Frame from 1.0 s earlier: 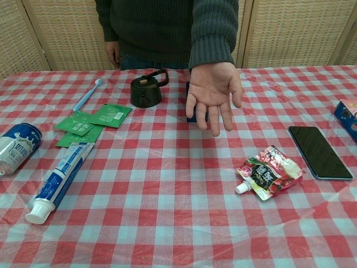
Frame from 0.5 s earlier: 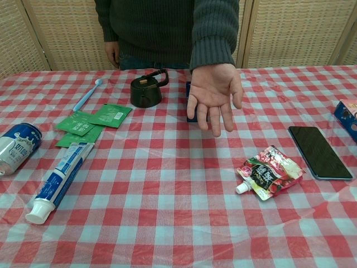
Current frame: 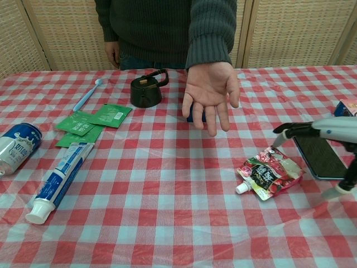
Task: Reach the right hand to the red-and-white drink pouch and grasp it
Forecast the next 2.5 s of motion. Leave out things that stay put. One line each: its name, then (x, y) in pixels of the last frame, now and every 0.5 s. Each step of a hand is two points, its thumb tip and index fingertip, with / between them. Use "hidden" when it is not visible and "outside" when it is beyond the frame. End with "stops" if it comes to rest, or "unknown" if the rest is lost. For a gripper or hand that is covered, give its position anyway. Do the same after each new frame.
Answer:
red-and-white drink pouch: (271, 173) (271, 173) (284, 156) (271, 103) (216, 86) (220, 80)
five-fingered robot hand: (322, 197)/(273, 147) (289, 191)/(254, 155) (295, 170)/(272, 137) (278, 119)/(261, 80) (222, 95)/(204, 53) (232, 71)/(192, 6)
human hand on the right: (235, 107)/(226, 130) (234, 107)/(225, 130) (237, 106)/(228, 129) (243, 104)/(233, 127) (245, 97)/(234, 117) (245, 96)/(231, 103)

